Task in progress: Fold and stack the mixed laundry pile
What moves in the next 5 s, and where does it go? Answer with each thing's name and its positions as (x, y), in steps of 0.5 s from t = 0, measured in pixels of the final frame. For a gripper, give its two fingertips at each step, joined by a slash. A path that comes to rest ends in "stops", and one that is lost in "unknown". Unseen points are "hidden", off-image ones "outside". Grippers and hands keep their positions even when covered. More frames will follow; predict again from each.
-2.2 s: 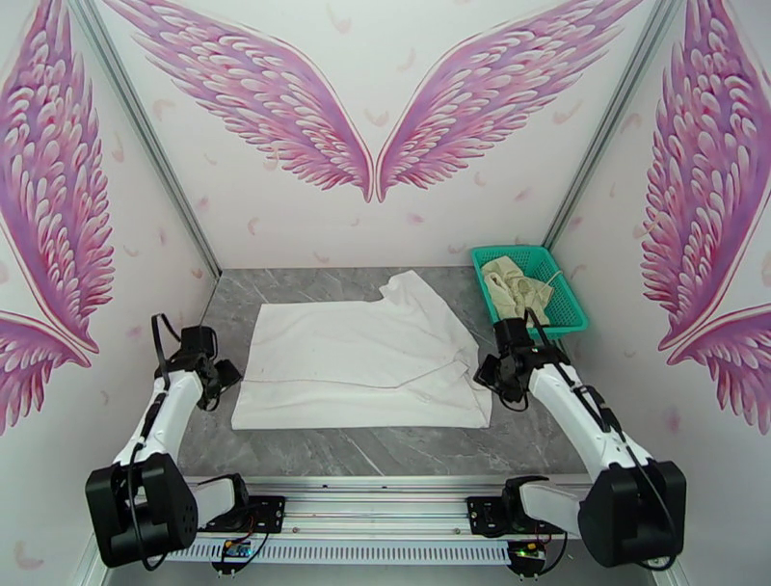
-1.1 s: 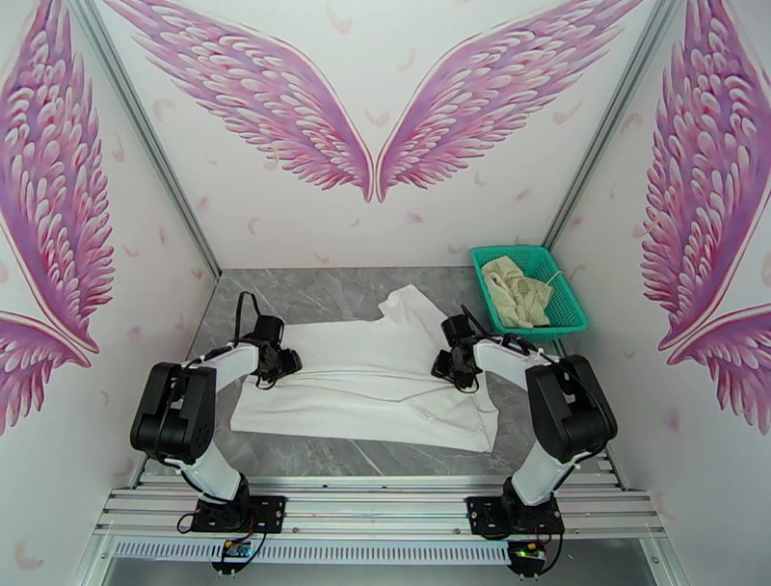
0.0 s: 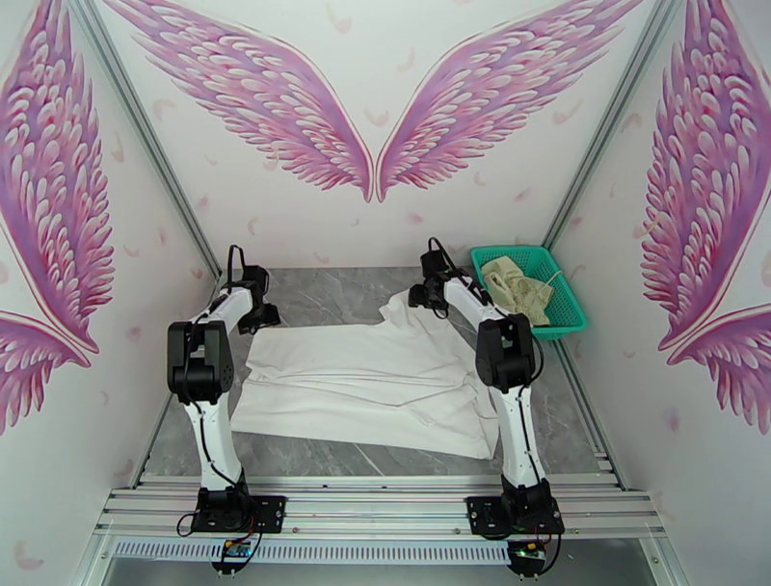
left gripper: (270, 323)/(260, 330) (271, 321)/(264, 327) (272, 316)/(268, 320) (272, 310)/(270, 312) (272, 303)/(267, 307) (275, 302)/(266, 308) (276, 308)/(269, 313) (273, 309)/(270, 312) (270, 307)/(268, 310) (268, 304)/(265, 307) (263, 312)/(261, 314)
right gripper: (411, 301)/(418, 307) (414, 301)/(420, 306) (420, 297)/(424, 301) (428, 291)/(430, 294) (435, 282)/(440, 287) (434, 279)/(442, 286) (428, 286)/(434, 292) (426, 290)/(430, 294) (429, 288)/(431, 290) (433, 284)/(435, 287) (440, 297)/(443, 299)

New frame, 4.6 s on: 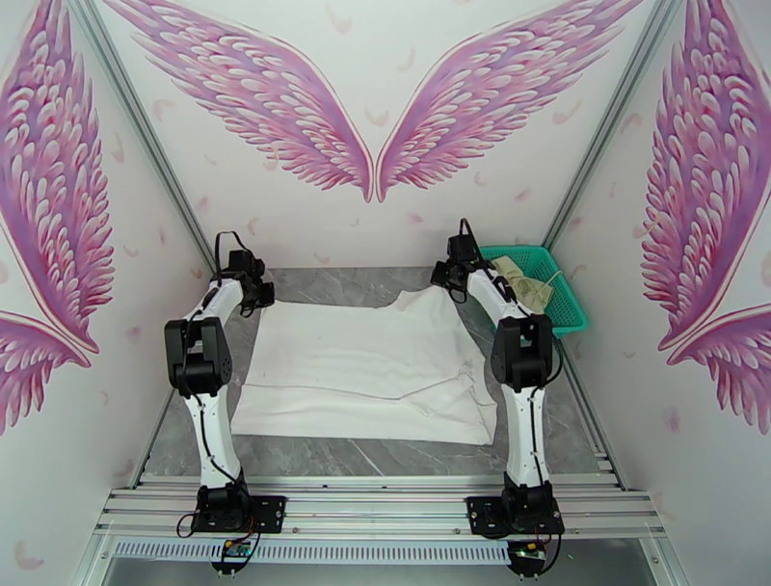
white t-shirt: (369, 370) (367, 374) (365, 384) stops
left gripper: (267, 304)/(265, 306) (262, 314)/(260, 316) (260, 338)/(258, 340) (256, 339)/(252, 344) (282, 338)/(280, 341) (290, 339)/(288, 341) (290, 339)/(288, 341) (285, 349)/(282, 352) (272, 355)/(269, 358) (264, 361)/(261, 364) (262, 362)/(260, 364)
right gripper: (434, 283)/(436, 286) (442, 300)/(444, 303) (450, 348)/(452, 351) (444, 354)/(449, 361) (413, 335)/(420, 341) (407, 334)/(411, 337) (405, 332)/(408, 335) (409, 364)/(411, 367) (421, 367)/(426, 372) (437, 362)/(443, 366) (444, 367)/(448, 370)

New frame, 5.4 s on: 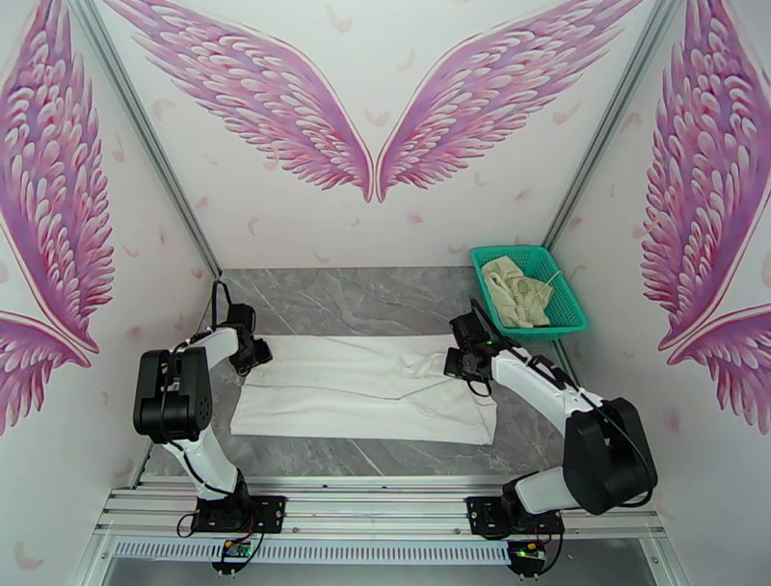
white t-shirt: (365, 388) (365, 389) (365, 388) (362, 380) (356, 370) (354, 368) (359, 369) (368, 371) (377, 373) (378, 374) (385, 364)
left gripper: (261, 361)/(259, 363) (267, 349)/(265, 351) (279, 341)/(276, 344) (276, 364)/(273, 366) (274, 383)/(271, 385) (275, 386)/(273, 388) (287, 383)/(284, 386) (305, 385)/(302, 387) (323, 387)/(320, 389) stops
right gripper: (447, 374)/(449, 376) (446, 386)/(449, 389) (433, 375)/(436, 378) (422, 357)/(424, 359) (408, 317)/(411, 320) (414, 317)/(416, 320) (419, 322)/(421, 324) (416, 312)/(418, 315) (413, 302)/(415, 305) (410, 330)/(413, 333) (411, 317)/(413, 320)

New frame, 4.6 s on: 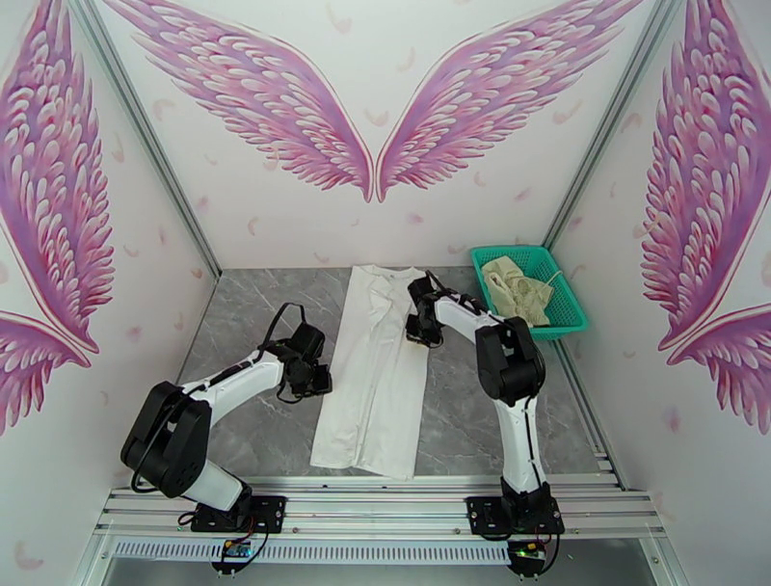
white t-shirt: (378, 374) (387, 362) (387, 362) (387, 362) (387, 362) (387, 362) (387, 362) (387, 363) (389, 363) (389, 342) (390, 325)
left gripper: (325, 389)/(323, 392) (329, 389)/(326, 392) (334, 412)/(330, 419) (339, 434)/(334, 446) (341, 439)/(336, 451) (343, 440)/(337, 452) (342, 442)/(337, 451) (333, 446)/(332, 450) (333, 438)/(332, 442) (337, 390)/(336, 394) (346, 331)/(345, 335)
right gripper: (410, 338)/(412, 340) (411, 312)/(413, 315) (422, 371)/(429, 378) (434, 430)/(445, 441) (430, 442)/(445, 454) (422, 442)/(441, 455) (417, 443)/(438, 455) (429, 449)/(438, 455) (439, 448)/(441, 451) (439, 399)/(441, 403) (434, 339)/(437, 342)

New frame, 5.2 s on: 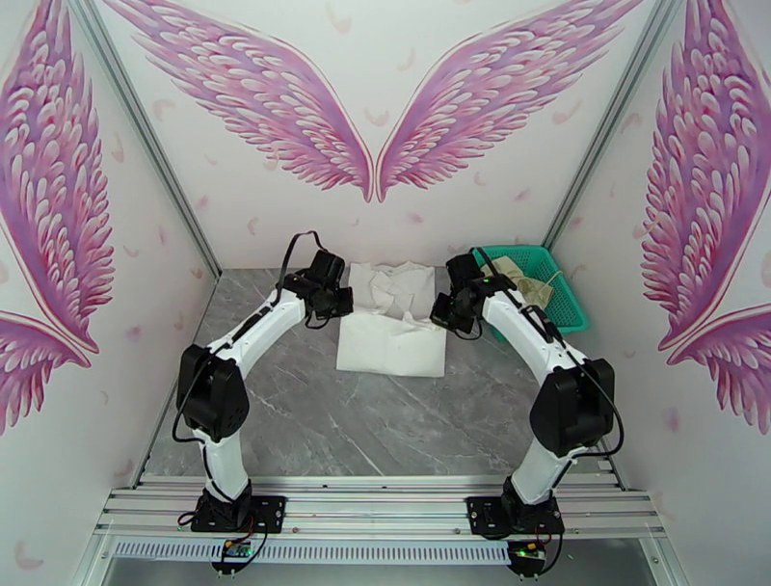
left gripper: (351, 311)/(349, 315) (349, 311)/(348, 315) (357, 303)/(346, 311) (360, 311)/(351, 319) (365, 321)/(361, 325) (351, 319)/(347, 325) (344, 324)/(339, 332) (344, 342)/(339, 352) (345, 361)/(340, 371) stops
right gripper: (431, 318)/(435, 322) (425, 317)/(432, 322) (421, 312)/(442, 326) (414, 312)/(433, 324) (412, 314)/(424, 323) (423, 326)/(439, 338) (430, 339)/(448, 354) (431, 353)/(449, 370) (432, 367)/(451, 386) (434, 363)/(448, 379) (436, 366)/(445, 376)

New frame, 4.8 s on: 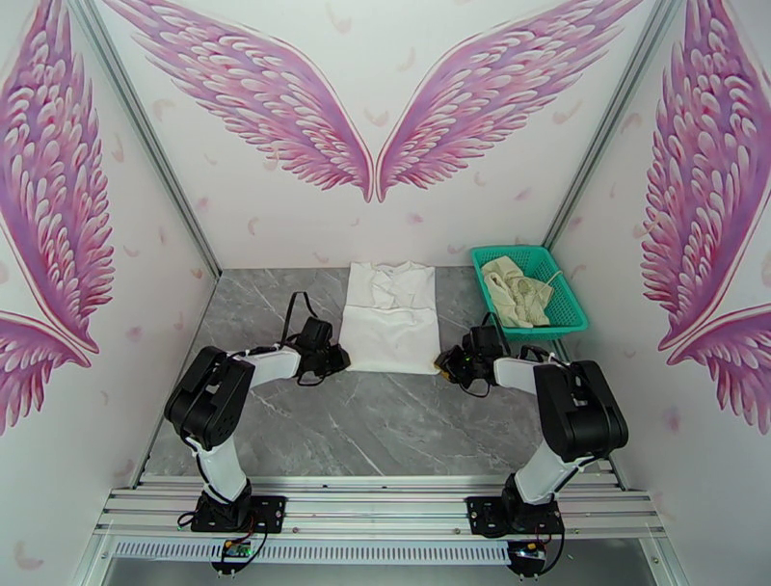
white t-shirt: (390, 320) (390, 320) (390, 320) (392, 334) (396, 351) (400, 338) (401, 330) stops
left gripper: (346, 364)/(343, 368) (346, 359)/(341, 369) (345, 364)/(342, 368) (342, 381)/(340, 384) (340, 399)/(339, 402) (347, 353)/(346, 356) (353, 309)/(351, 313) (358, 293)/(355, 297) (354, 282)/(347, 289) (361, 284)/(352, 291) (379, 306)/(374, 310)
right gripper: (436, 365)/(446, 376) (436, 367)/(443, 375) (437, 368)/(442, 374) (442, 384)/(446, 390) (450, 404)/(453, 408) (459, 361)/(461, 364) (452, 316)/(455, 319) (445, 299)/(451, 305) (443, 290)/(456, 301) (439, 290)/(453, 301) (435, 304)/(440, 309)

